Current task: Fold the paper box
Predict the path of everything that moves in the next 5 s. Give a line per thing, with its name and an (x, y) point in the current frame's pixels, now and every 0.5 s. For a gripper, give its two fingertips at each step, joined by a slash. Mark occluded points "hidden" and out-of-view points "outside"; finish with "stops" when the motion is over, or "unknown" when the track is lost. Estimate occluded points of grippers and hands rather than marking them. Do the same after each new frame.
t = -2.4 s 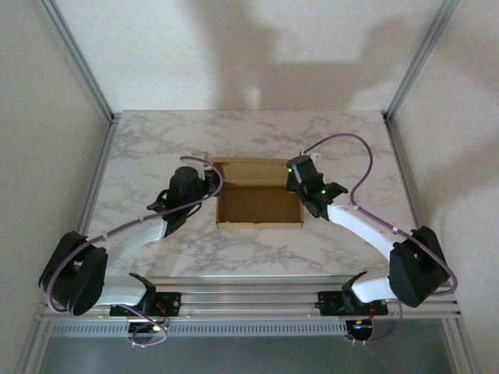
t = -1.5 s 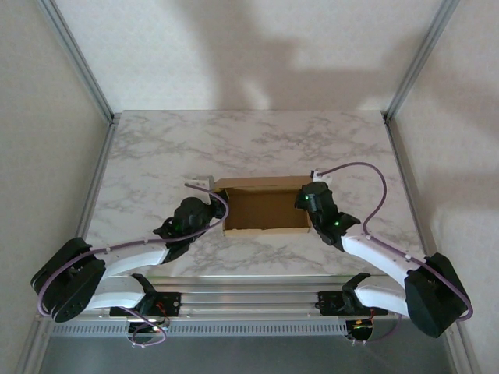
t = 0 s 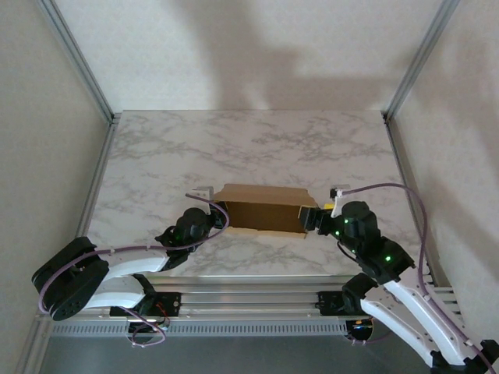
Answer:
robot's left gripper: (221, 199)/(223, 199) (211, 204)/(234, 208) (218, 211)/(236, 223) (221, 193)/(241, 198) (227, 205)/(248, 206) (231, 210)/(252, 211) (233, 215)/(253, 214) (234, 213)/(254, 212) (218, 199)/(240, 195) (225, 202)/(246, 199) (224, 203)/(246, 200)
robot's right gripper: (303, 207)/(324, 206) (284, 186)/(293, 187) (276, 197)/(285, 198) (277, 206)/(284, 207) (279, 218)/(285, 219) (277, 218)/(286, 218) (289, 219)/(300, 221) (288, 221)/(302, 224) (294, 211)/(318, 219) (288, 211)/(310, 218) (293, 210)/(316, 217)

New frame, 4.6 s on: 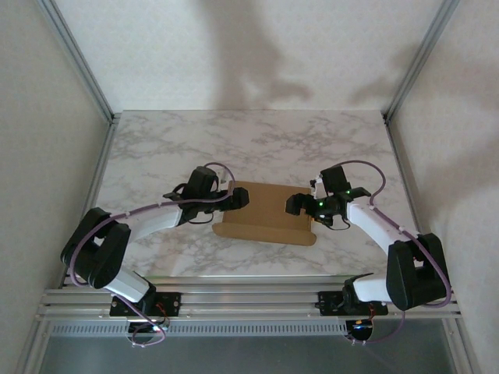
robot's left gripper: (226, 201)/(247, 198) (223, 201)/(245, 198) (230, 184)/(250, 182) (237, 184)/(255, 182) (237, 183)/(255, 182) (237, 182)/(255, 181) (228, 180)/(247, 178) (217, 215)/(237, 212) (222, 215)/(241, 213) (220, 211)/(241, 209) (223, 211)/(243, 208)
robot's right gripper: (288, 210)/(310, 218) (294, 208)/(318, 215) (290, 196)/(310, 205) (290, 199)/(308, 210) (290, 199)/(308, 210) (290, 198)/(308, 209) (297, 200)/(316, 211) (298, 211)/(319, 222) (294, 208)/(314, 218) (291, 210)/(312, 220) (290, 210)/(310, 220)

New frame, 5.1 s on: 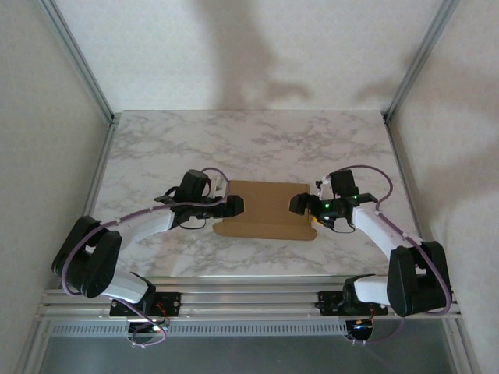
brown cardboard box: (267, 211) (269, 204) (268, 200) (268, 197) (268, 194) stops
robot's left gripper: (224, 210)/(243, 207) (224, 189)/(242, 185) (222, 191)/(240, 184) (223, 184)/(240, 173) (221, 172)/(237, 161) (211, 163)/(230, 159) (207, 155)/(222, 160) (215, 167)/(223, 171) (218, 169)/(222, 170) (219, 168)/(222, 170) (225, 170)/(226, 171)
robot's right gripper: (290, 209)/(310, 218) (294, 195)/(314, 204) (296, 182)/(316, 195) (295, 182)/(314, 198) (298, 175)/(317, 191) (302, 172)/(323, 184) (314, 176)/(330, 181) (314, 178)/(329, 182) (316, 181)/(327, 183) (316, 184)/(324, 185) (318, 185)/(320, 185)

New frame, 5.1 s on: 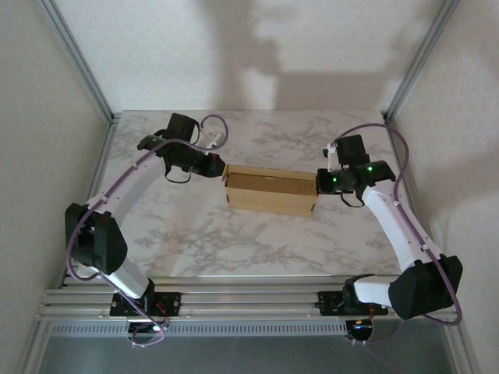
robot's left gripper: (226, 170)/(226, 171) (227, 168)/(227, 168) (228, 169)/(228, 169) (227, 175)/(228, 175) (226, 179)/(227, 179) stops
robot's right gripper: (319, 185)/(320, 185) (319, 185)/(319, 185) (319, 185)/(319, 185) (319, 186)/(319, 186) (317, 192)/(324, 193) (319, 182)/(326, 183) (317, 175)/(321, 176) (318, 175)/(319, 176) (316, 173)/(316, 173) (314, 172)/(319, 176) (316, 186)/(322, 188)

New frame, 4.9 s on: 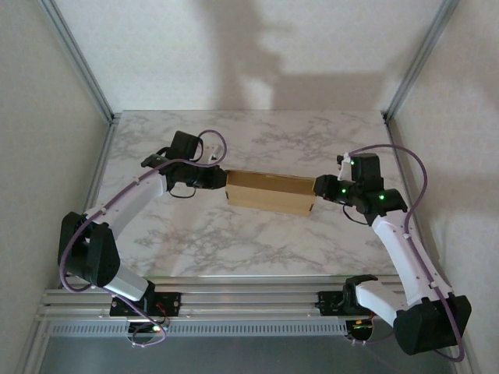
robot's left gripper: (225, 181)/(227, 182) (225, 181)/(227, 182) (225, 181)/(228, 181) (224, 181)/(231, 181) (213, 174)/(235, 174) (214, 164)/(237, 163) (213, 174)/(235, 174) (213, 176)/(236, 178) (213, 180)/(234, 182) (214, 180)/(234, 182) (212, 172)/(234, 173)
robot's right gripper: (316, 185)/(323, 187) (315, 185)/(317, 186) (318, 186)/(318, 186) (318, 187)/(327, 190) (310, 169)/(335, 178) (309, 175)/(334, 184) (308, 184)/(333, 192) (309, 187)/(333, 195) (309, 188)/(331, 198) (308, 188)/(329, 199) (314, 175)/(334, 185)

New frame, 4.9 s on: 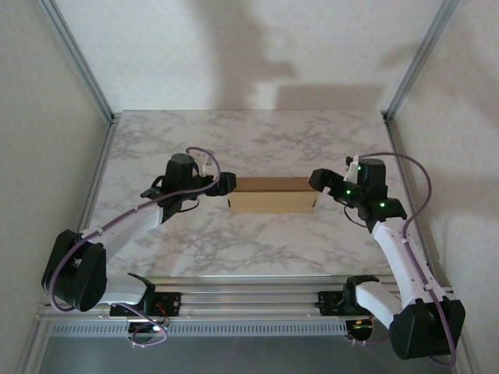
robot's left gripper: (213, 176)/(234, 178) (224, 162)/(241, 164) (236, 177)/(252, 178) (236, 176)/(253, 178) (238, 175)/(253, 176) (239, 182)/(255, 182) (238, 180)/(255, 182) (237, 178)/(255, 180) (238, 178)/(255, 179) (237, 177)/(255, 179) (234, 157)/(250, 158)
robot's right gripper: (312, 178)/(333, 188) (302, 166)/(318, 176) (298, 173)/(313, 184) (298, 174)/(314, 185) (299, 174)/(316, 185) (299, 174)/(316, 185) (300, 173)/(317, 184) (300, 163)/(316, 175) (297, 177)/(312, 189) (297, 179)/(313, 189) (282, 170)/(306, 165)

